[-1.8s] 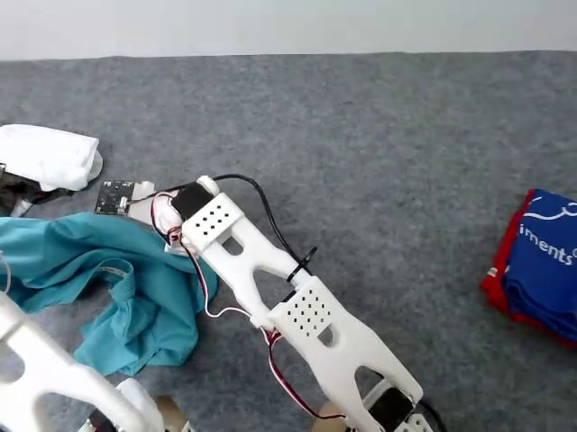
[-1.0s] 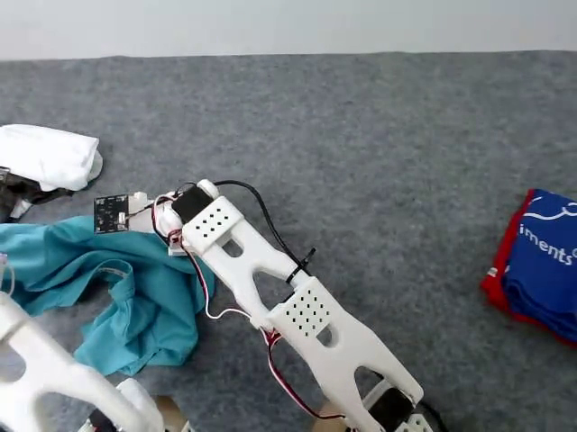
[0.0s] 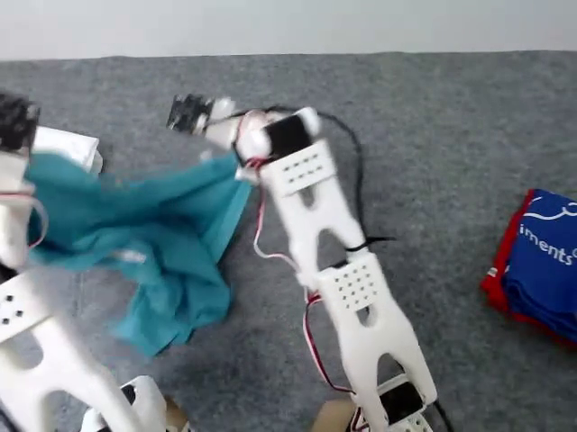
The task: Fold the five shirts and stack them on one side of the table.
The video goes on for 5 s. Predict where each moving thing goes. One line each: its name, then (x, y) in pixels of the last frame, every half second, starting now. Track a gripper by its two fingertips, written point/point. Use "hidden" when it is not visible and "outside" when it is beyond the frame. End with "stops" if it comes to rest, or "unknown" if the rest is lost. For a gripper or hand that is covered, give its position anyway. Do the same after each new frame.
teal printed T-shirt: (146, 239) (208, 152) (228, 144) (239, 178) (248, 198) (246, 182) (243, 198) (243, 224) (243, 212) (243, 218) (244, 206)
left gripper: (25, 160)/(32, 162) (45, 49)/(55, 56) (16, 10)/(29, 18) outside outside outside outside outside outside outside (18, 25)/(33, 31)
right gripper: (245, 166)/(251, 158) (350, 82)/(359, 74) (446, 36)/(463, 26) (545, 66)/(558, 58) (570, 86)/(575, 78) (562, 102)/(575, 101) (558, 136)/(573, 138) (555, 134)/(571, 137) (547, 130)/(568, 127) (545, 144)/(563, 143) (511, 140)/(528, 131)

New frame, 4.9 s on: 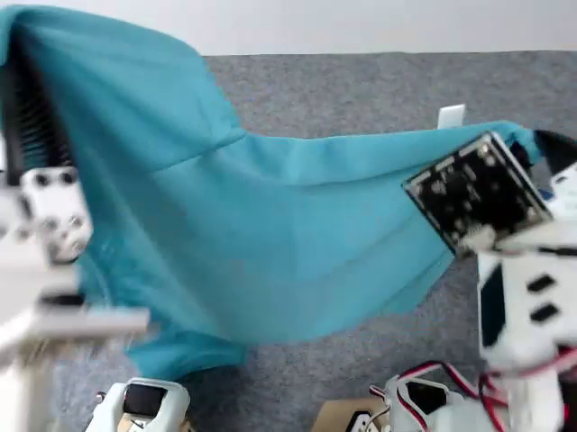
teal printed T-shirt: (242, 205) (255, 210) (267, 210) (269, 188) (266, 176) (263, 192) (261, 207) (261, 219) (259, 232) (258, 238) (257, 243)
left gripper: (2, 22)/(18, 27) (82, 39)/(94, 47) (142, 50)/(151, 60) (134, 18)/(143, 27) (128, 9)/(139, 14) (137, 56)/(146, 60) (145, 103)/(154, 107) (149, 142)/(157, 146) (149, 198)/(158, 196) (150, 243)/(159, 239) (146, 282)/(154, 277)
right gripper: (518, 142)/(536, 132) (483, 133)/(496, 125) (452, 120)/(462, 113) (434, 80)/(444, 74) (417, 58)/(426, 52) (412, 78)/(422, 73) (407, 97)/(417, 93) (406, 117)/(415, 113) (400, 153)/(409, 150) (398, 192)/(408, 189) (398, 223)/(408, 221)

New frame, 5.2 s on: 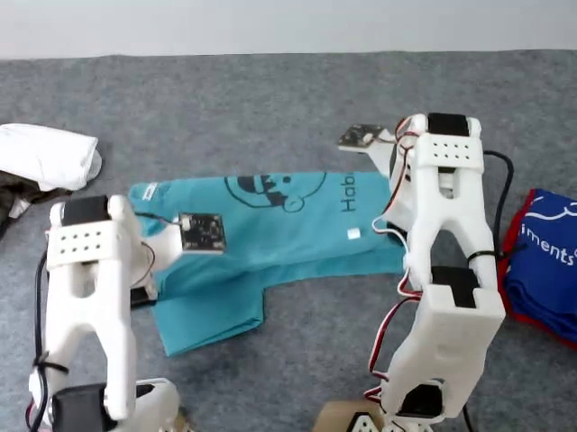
left gripper: (144, 297)/(151, 292) (147, 313)/(152, 300) (145, 311)/(151, 290) (153, 297)/(164, 284) (192, 320)/(201, 311) (158, 283)/(167, 277) (60, 266)/(71, 259) (27, 283)/(36, 278) stops
right gripper: (398, 236)/(408, 234) (396, 242)/(412, 239) (377, 240)/(398, 236) (350, 240)/(365, 235) (350, 238)/(361, 233) (339, 238)/(350, 233) (283, 242)/(293, 236) (222, 254)/(232, 247) (221, 260)/(230, 253) (220, 266)/(229, 259) (204, 260)/(213, 253)

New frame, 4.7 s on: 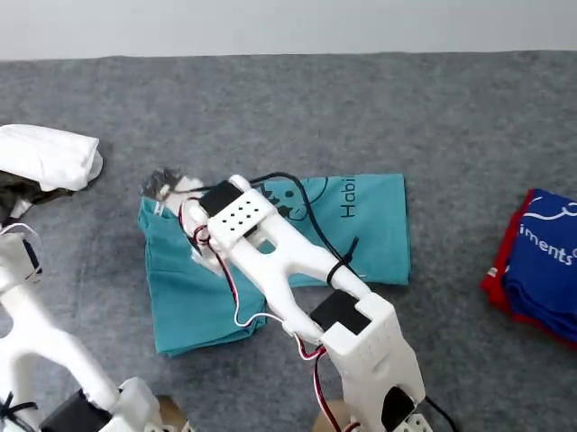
left gripper: (30, 278)/(39, 273) (25, 282)/(34, 276) (21, 284)/(30, 279) (21, 284)/(30, 279) (21, 284)/(30, 279) (25, 288)/(34, 282) (30, 293)/(39, 288) (34, 298)/(43, 293) (38, 303)/(47, 298) stops
right gripper: (220, 268)/(229, 261) (194, 255)/(202, 248) (169, 241)/(176, 234) (156, 228)/(162, 221) (171, 225)/(178, 218) (222, 211)/(230, 204) (274, 206)/(283, 202) (319, 216)/(329, 214) (364, 227)/(375, 226) (358, 228)/(369, 227) (360, 225)/(370, 224)

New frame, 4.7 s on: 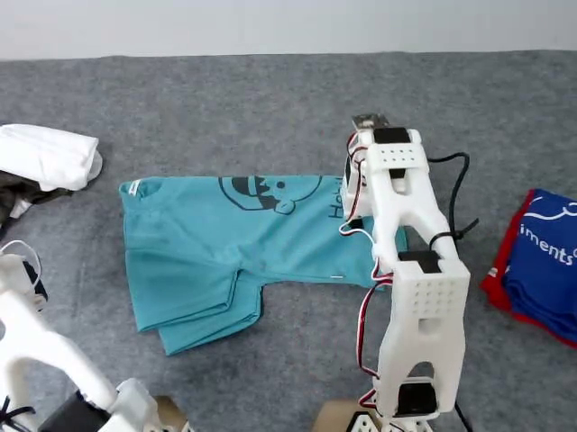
right gripper: (356, 229)/(367, 227) (362, 223)/(373, 222) (368, 218)/(379, 217) (375, 212)/(385, 211) (385, 206)/(396, 206) (387, 192)/(398, 192) (377, 185)/(387, 183) (334, 216)/(343, 212) (268, 275)/(277, 269) (230, 298)/(238, 291) (228, 302)/(236, 295)

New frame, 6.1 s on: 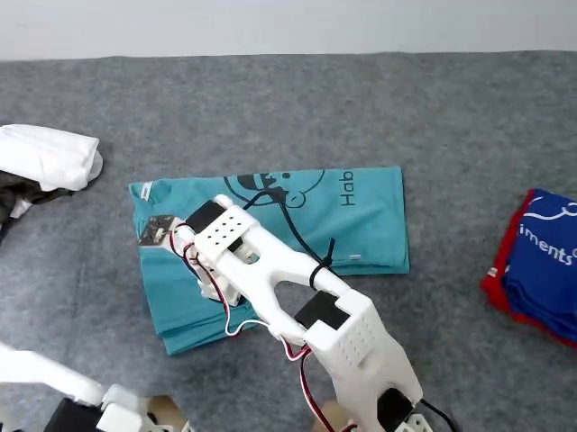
right gripper: (233, 306)/(241, 299) (243, 314)/(251, 307) (223, 306)/(232, 299) (233, 316)/(241, 308) (232, 309)/(240, 302) (252, 323)/(258, 310) (248, 337)/(257, 317) (242, 342)/(252, 320) (237, 329)/(243, 316) (231, 308)/(235, 301) (226, 288)/(230, 280)

